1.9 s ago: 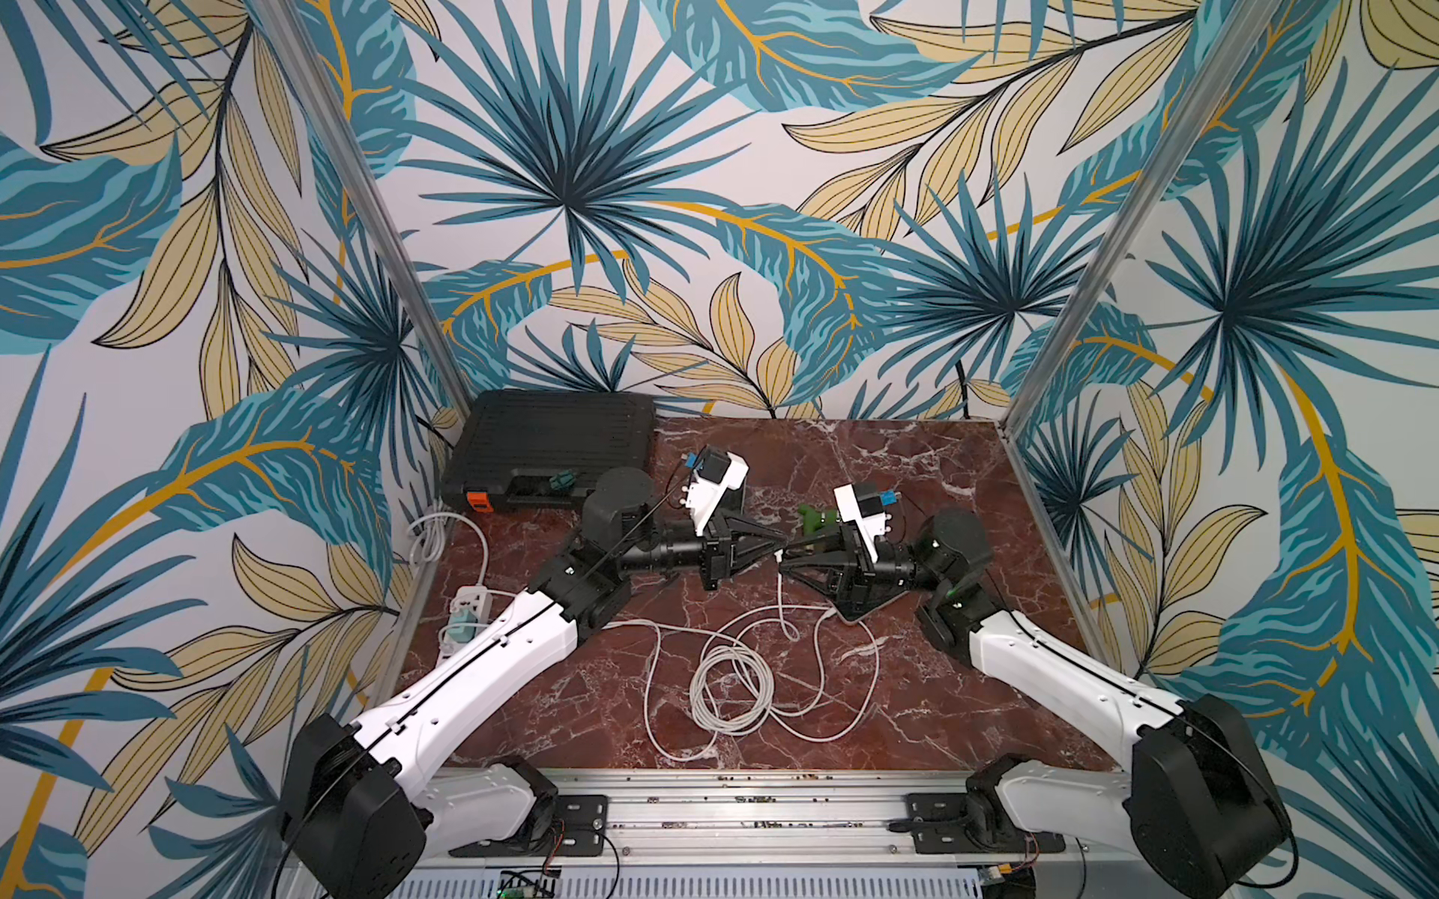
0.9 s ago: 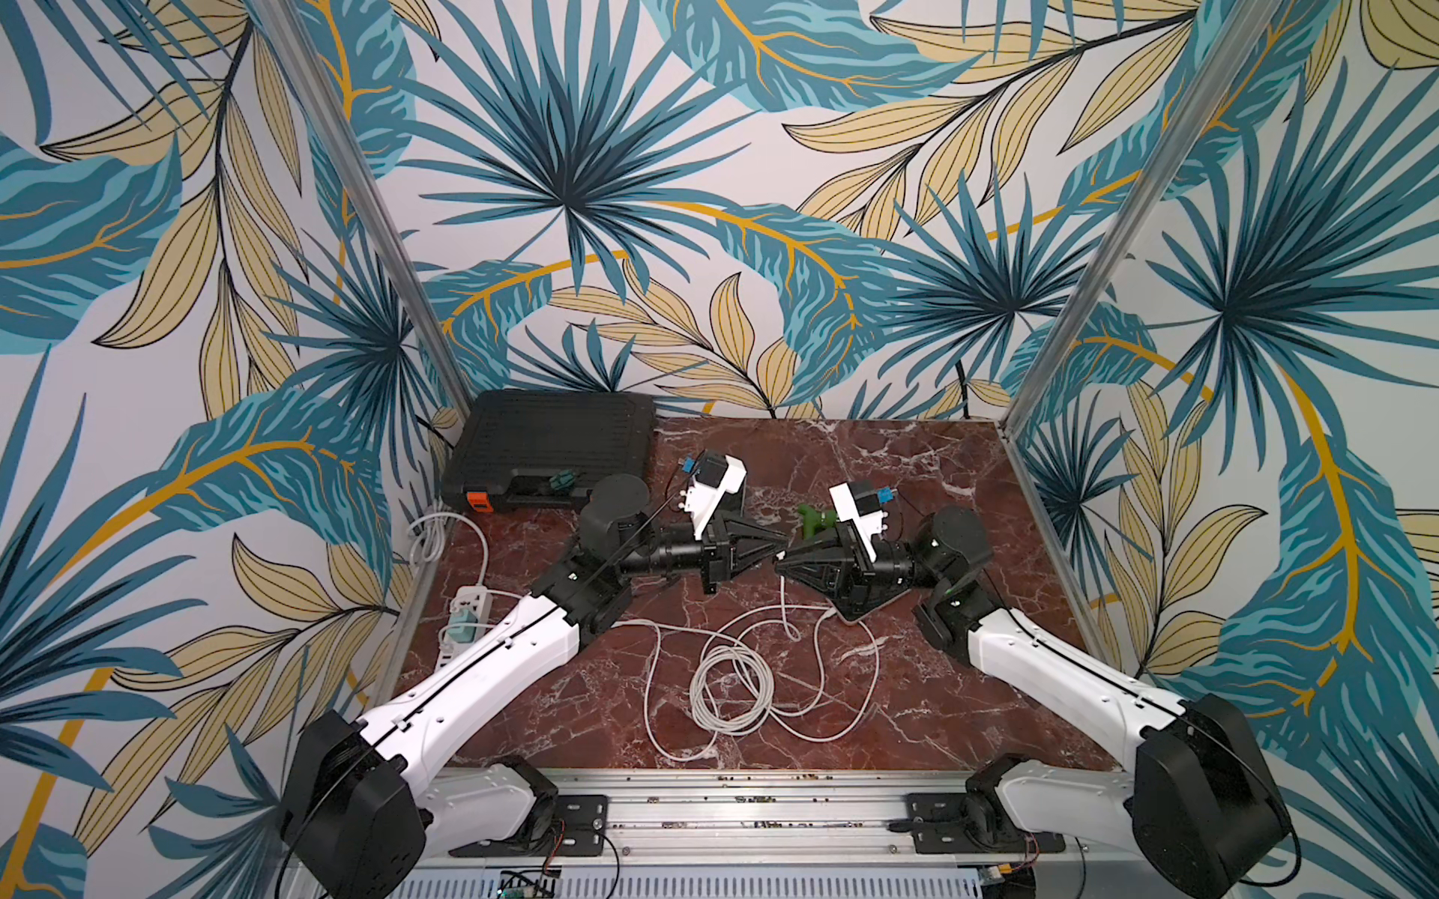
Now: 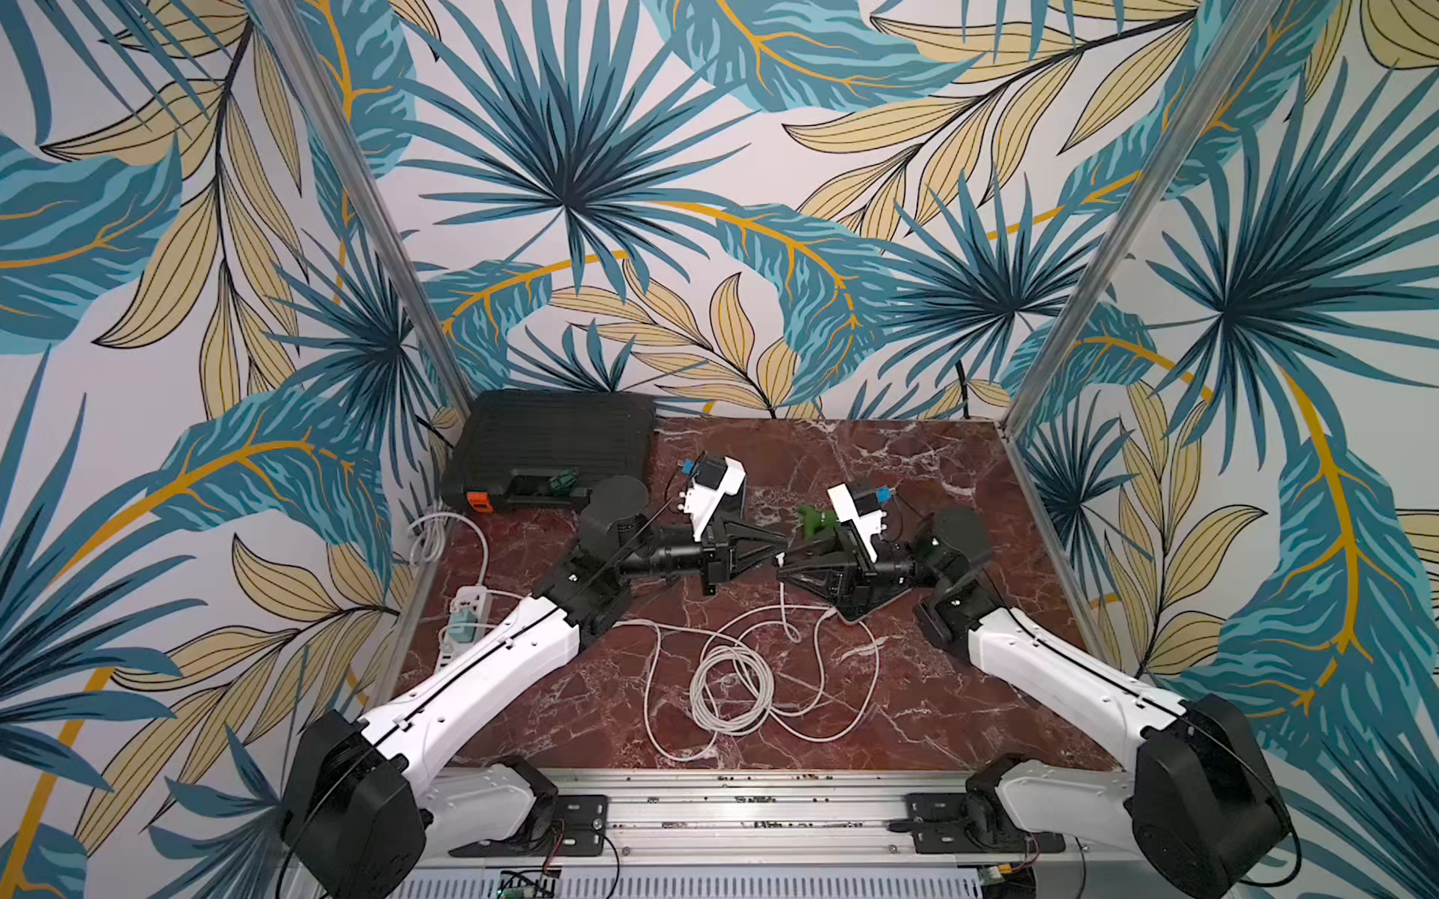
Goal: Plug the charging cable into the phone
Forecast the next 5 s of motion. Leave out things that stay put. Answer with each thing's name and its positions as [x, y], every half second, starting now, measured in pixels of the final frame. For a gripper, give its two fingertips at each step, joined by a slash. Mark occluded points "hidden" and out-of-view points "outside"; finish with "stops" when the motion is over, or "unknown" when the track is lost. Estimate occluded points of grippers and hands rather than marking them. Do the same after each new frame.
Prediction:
left gripper: [785, 539]/[785, 546] [785, 541]/[785, 548] [785, 543]/[785, 550] [777, 535]/[778, 556] [744, 508]/[746, 544] [709, 491]/[719, 513] [705, 500]/[740, 508] stops

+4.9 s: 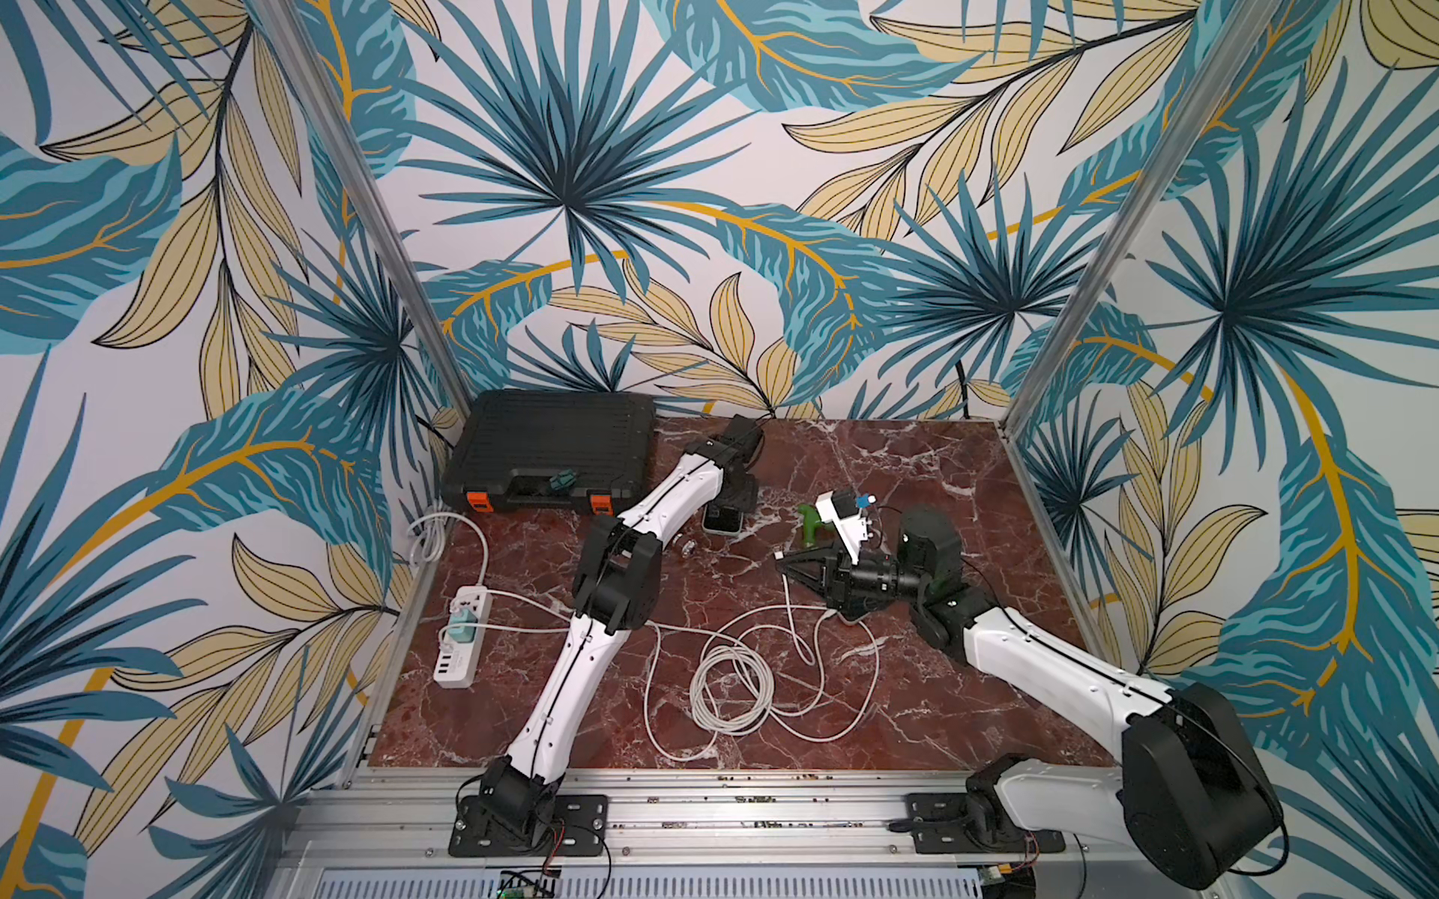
black smartphone: [724, 501] [726, 499] [728, 434] [733, 472] [733, 473] [733, 479] stops
left gripper: [704, 501]/[747, 503] [706, 499]/[749, 501] [704, 434]/[755, 427] [708, 472]/[758, 465] [708, 473]/[758, 467] [708, 479]/[757, 472] stops
right gripper: [778, 562]/[778, 553] [778, 562]/[778, 553] [764, 564]/[764, 555] [750, 541]/[750, 532] [743, 538]/[743, 529] stops

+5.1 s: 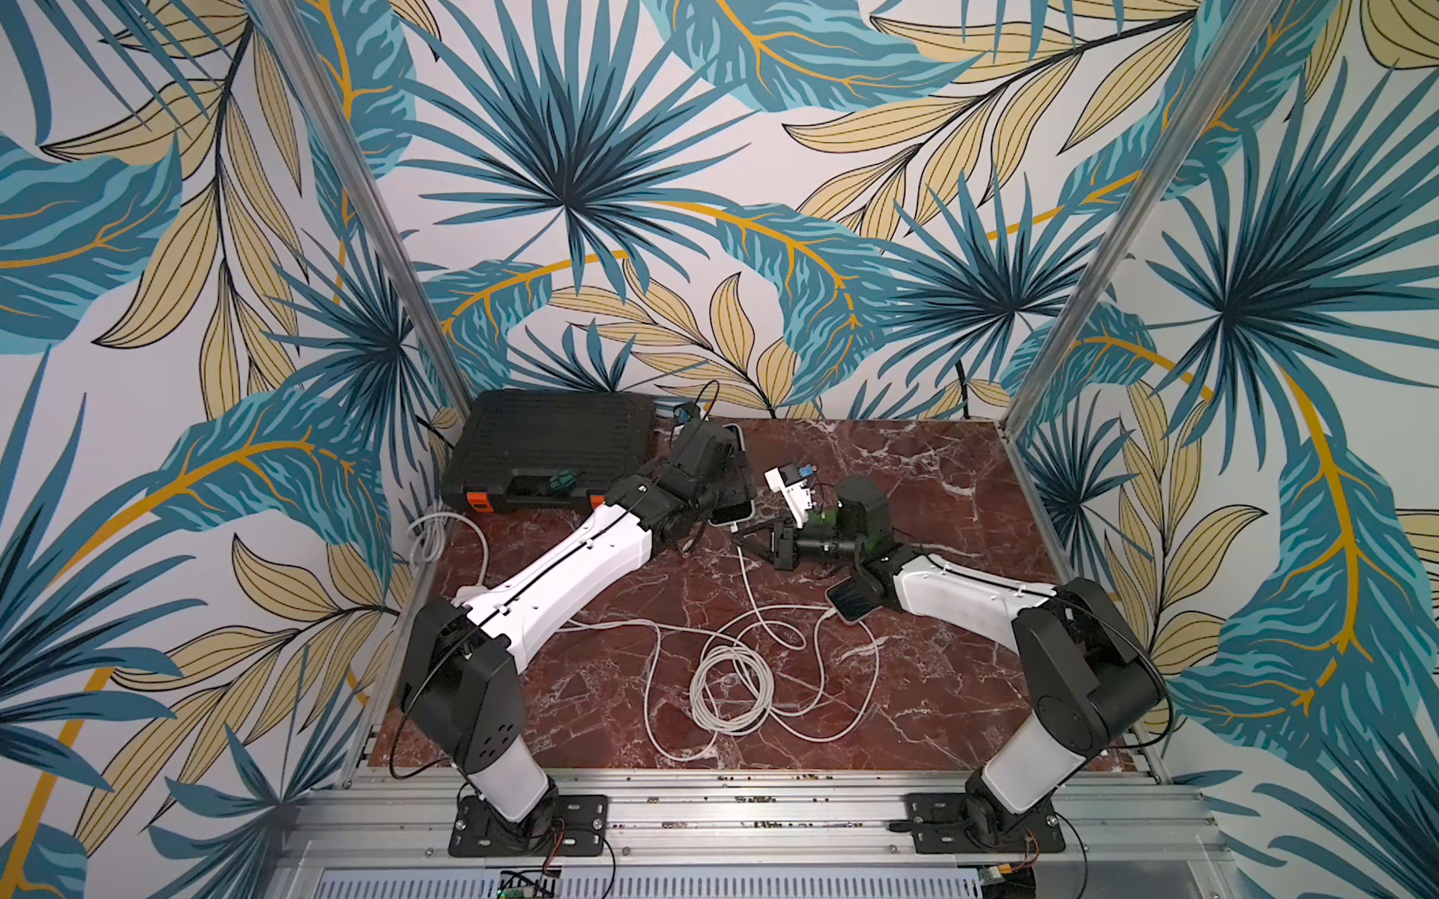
black smartphone: [728, 485] [728, 492] [728, 495] [724, 500] [698, 521] [664, 562] [647, 584] [635, 599] stops
left gripper: [704, 488]/[751, 479] [706, 494]/[753, 485] [706, 498]/[753, 489] [702, 503]/[749, 493] [680, 527]/[723, 514] [652, 571]/[688, 550] [638, 596]/[667, 570] [629, 610]/[654, 580] [626, 607]/[654, 574] [594, 592]/[639, 572] [532, 570]/[604, 568]
right gripper: [733, 537]/[733, 528] [733, 546]/[733, 537] [734, 549]/[734, 539] [740, 553]/[741, 540] [760, 567]/[767, 547] [768, 581]/[777, 558] [773, 584]/[783, 562] [779, 582]/[793, 559] [788, 569]/[809, 545] [840, 567]/[864, 537] [922, 567]/[970, 552]

